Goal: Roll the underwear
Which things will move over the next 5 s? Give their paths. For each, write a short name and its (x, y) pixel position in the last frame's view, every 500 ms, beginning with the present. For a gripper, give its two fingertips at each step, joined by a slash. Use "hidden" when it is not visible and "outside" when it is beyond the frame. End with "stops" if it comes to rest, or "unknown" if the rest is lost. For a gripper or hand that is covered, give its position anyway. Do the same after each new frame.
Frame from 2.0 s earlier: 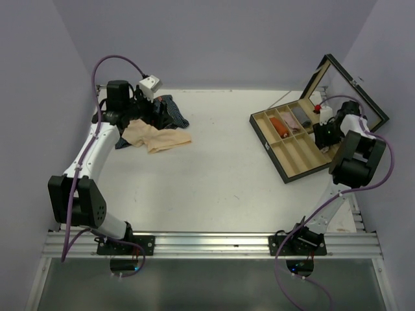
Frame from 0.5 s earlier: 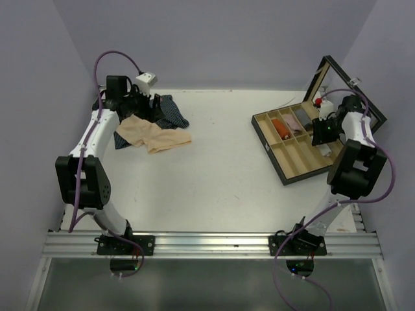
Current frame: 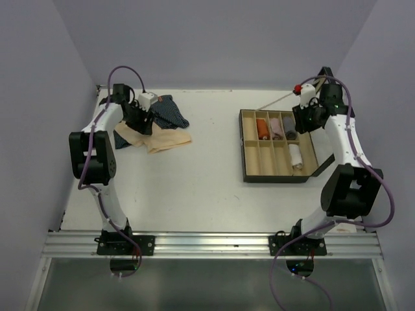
beige underwear: (153, 137) (154, 137) (154, 137) (154, 137) (154, 137) (154, 137) (154, 137) (154, 137) (155, 138) (159, 141) (168, 159)
black compartment box with glass lid: (290, 139) (291, 141) (291, 141) (291, 141) (291, 141) (291, 141) (295, 136) (302, 128) (306, 121) stops
white rolled underwear: (296, 156) (295, 159) (295, 159) (295, 159) (295, 159) (295, 159) (300, 154) (306, 145) (309, 139) stops
robot's left gripper: (142, 128)/(152, 133) (143, 137)/(153, 143) (144, 141)/(154, 147) (145, 140)/(155, 146) (145, 141)/(156, 147) (146, 142)/(157, 148) (146, 142)/(157, 148) (146, 142)/(157, 148) (145, 138)/(156, 145) (156, 146)/(159, 148) (179, 163)/(179, 163)
robot's right gripper: (297, 129)/(303, 126) (289, 140)/(295, 137) (289, 147)/(295, 144) (305, 123)/(311, 120) (261, 146)/(269, 142) (267, 158)/(277, 154) (275, 161)/(275, 161) (285, 149)/(286, 149) (288, 143)/(292, 141) (290, 126)/(301, 122) (273, 124)/(281, 119)

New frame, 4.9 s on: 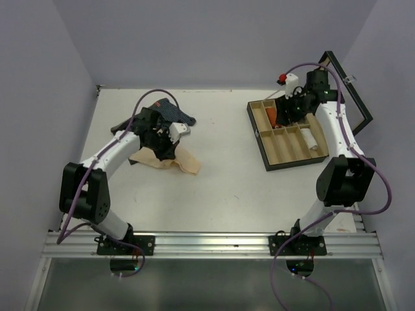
beige underwear: (166, 157) (178, 169) (176, 168) (174, 168) (174, 168) (174, 168) (184, 139) (189, 138) (194, 168) (196, 185) (180, 174)
robot's left gripper: (174, 158)/(174, 158) (174, 165)/(177, 172) (142, 153)/(148, 155) (133, 141)/(140, 144) (138, 161)/(143, 165) (143, 170)/(145, 172) (147, 128)/(147, 128) (150, 130)/(150, 130) (149, 168)/(155, 174) (162, 172)/(165, 174) (175, 139)/(179, 142)
robot's right gripper: (277, 122)/(286, 117) (248, 151)/(252, 146) (216, 181)/(220, 174) (213, 193)/(217, 185) (211, 194)/(214, 185) (211, 186)/(211, 186) (225, 144)/(225, 144) (234, 142)/(234, 142) (237, 182)/(242, 175) (229, 174)/(230, 174) (209, 200)/(210, 198)

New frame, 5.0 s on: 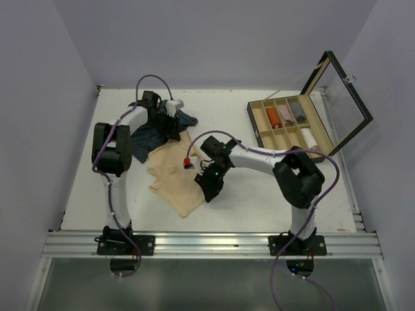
beige underwear: (178, 174) (179, 174) (180, 174) (186, 184) (186, 185) (186, 185) (186, 185) (187, 183) (186, 161) (189, 160) (191, 167)
robot's left gripper: (176, 137)/(180, 140) (166, 145)/(171, 149) (147, 140)/(152, 141) (145, 128)/(152, 130) (152, 130)/(157, 135) (165, 144)/(170, 149) (163, 144)/(168, 149) (166, 148)/(166, 148) (166, 117)/(166, 117) (160, 146)/(160, 146) (169, 183)/(169, 183)
robot's right gripper: (207, 200)/(208, 198) (213, 173)/(213, 172) (207, 180)/(207, 180) (211, 199)/(212, 198) (204, 146)/(207, 143) (203, 145)/(210, 139) (204, 146)/(206, 143) (206, 145)/(206, 145) (213, 124)/(213, 124) (209, 149)/(209, 149) (217, 166)/(217, 166)

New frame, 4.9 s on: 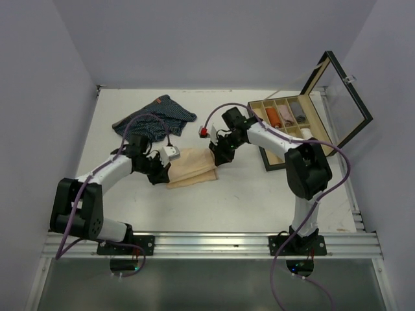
robot's left gripper: (169, 180)/(169, 180) (167, 178)/(169, 182) (169, 163)/(172, 171) (167, 171)/(170, 180) (168, 149)/(172, 156) (173, 151)/(177, 158) (172, 150)/(177, 157) (163, 142)/(167, 144) (168, 151)/(172, 151) (162, 141)/(168, 144) (161, 152)/(165, 157)
robot's right gripper: (216, 164)/(216, 164) (215, 169)/(215, 168) (217, 170)/(218, 166) (217, 178)/(220, 175) (221, 171)/(224, 170) (208, 153)/(213, 154) (203, 149)/(207, 152) (209, 152)/(209, 152) (209, 154)/(209, 154) (213, 162)/(218, 164) (228, 169)/(235, 168)

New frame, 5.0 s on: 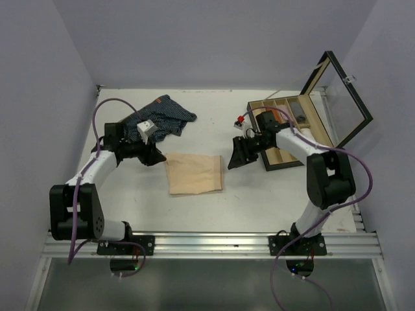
beige underwear: (194, 174) (194, 174) (194, 174) (192, 168) (192, 167) (192, 167) (192, 166) (191, 165) (193, 165) (199, 167) (203, 169)
robot's left gripper: (162, 153)/(166, 158) (175, 171)/(178, 178) (176, 174)/(179, 178) (170, 155)/(174, 161) (171, 173)/(172, 185) (174, 172)/(174, 184) (174, 176)/(173, 188) (177, 179)/(176, 182) (177, 174)/(177, 174) (181, 168)/(181, 168) (180, 131)/(185, 138)
robot's right gripper: (228, 168)/(234, 166) (222, 184)/(224, 178) (215, 189)/(218, 183) (215, 178)/(218, 170) (227, 185)/(224, 169) (224, 186)/(219, 175) (217, 180)/(216, 177) (216, 178)/(216, 178) (219, 171)/(219, 170) (226, 177)/(225, 177) (235, 148)/(238, 145)

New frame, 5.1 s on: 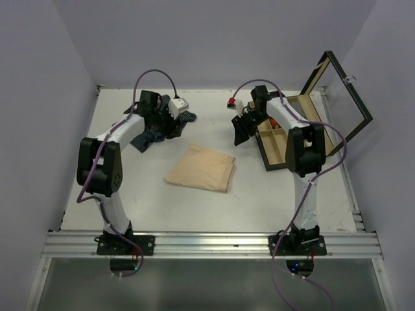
beige underwear: (203, 169) (203, 169) (202, 170) (185, 152) (183, 149) (184, 149) (184, 149) (184, 149) (184, 150) (186, 151) (188, 152)
robot's left gripper: (175, 128)/(181, 135) (174, 167)/(176, 171) (184, 152)/(187, 156) (175, 133)/(180, 140) (171, 160)/(176, 166) (174, 165)/(177, 169) (175, 169)/(177, 172) (177, 165)/(177, 165) (183, 161)/(183, 161) (187, 173)/(187, 173) (185, 177)/(186, 178)
robot's right gripper: (235, 145)/(238, 142) (226, 162)/(226, 162) (211, 186)/(212, 184) (208, 154)/(210, 152) (199, 165)/(199, 165) (193, 162)/(193, 162) (191, 169)/(191, 169) (192, 174)/(192, 174) (191, 174)/(191, 174) (191, 174)/(191, 174) (207, 163)/(208, 163)

